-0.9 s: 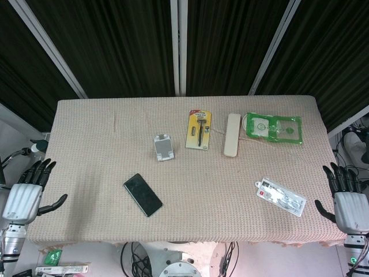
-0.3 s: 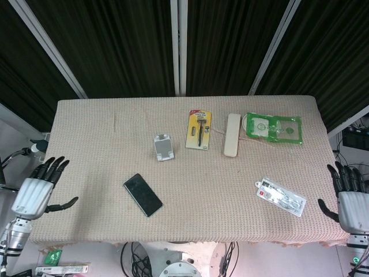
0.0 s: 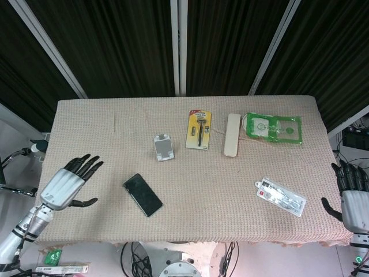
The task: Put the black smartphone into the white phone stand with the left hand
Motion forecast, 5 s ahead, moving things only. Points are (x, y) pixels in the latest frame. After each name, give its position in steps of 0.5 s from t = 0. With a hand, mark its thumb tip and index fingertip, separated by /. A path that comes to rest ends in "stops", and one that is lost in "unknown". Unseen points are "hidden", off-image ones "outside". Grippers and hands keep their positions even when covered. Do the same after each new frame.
black smartphone: (143, 195) (143, 195) (143, 195) (143, 195) (143, 195) (142, 195) (142, 196) (145, 195) (142, 189) (131, 152) (144, 140)
left robot hand: (97, 199)/(103, 162) (123, 208)/(147, 184) (127, 204)/(157, 185) (128, 202)/(156, 185) (129, 201)/(154, 186) (129, 200)/(151, 186) (130, 199)/(151, 185) (131, 200)/(152, 184) (130, 194)/(150, 178) (120, 153)/(142, 148) (133, 138)/(153, 132)
right robot hand: (323, 199)/(332, 164) (328, 201)/(339, 167) (329, 202)/(340, 167) (330, 202)/(343, 168) (331, 202)/(344, 168) (331, 202)/(343, 167) (330, 202)/(342, 168) (330, 203)/(341, 168) (330, 203)/(342, 168) (331, 202)/(344, 167) (333, 202)/(347, 168)

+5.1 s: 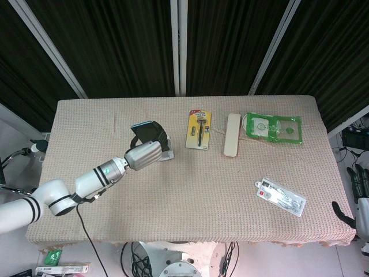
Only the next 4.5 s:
black smartphone: (148, 139) (158, 142) (165, 147) (162, 145) stops
left robot hand: (137, 137)/(157, 129) (146, 138)/(168, 130) (153, 143)/(175, 136) (150, 140)/(172, 133) (152, 142)/(173, 134) (150, 142)/(171, 134) (150, 142)/(171, 133) (149, 147)/(176, 132) (135, 147)/(153, 129) (90, 181)/(85, 150)
right robot hand: (334, 202)/(348, 168) (338, 204)/(355, 170) (340, 205)/(357, 171) (341, 205)/(359, 171) (341, 204)/(357, 170) (341, 204)/(358, 170) (342, 204)/(359, 170) (343, 205)/(360, 171) (341, 204)/(357, 170) (331, 208)/(342, 173)

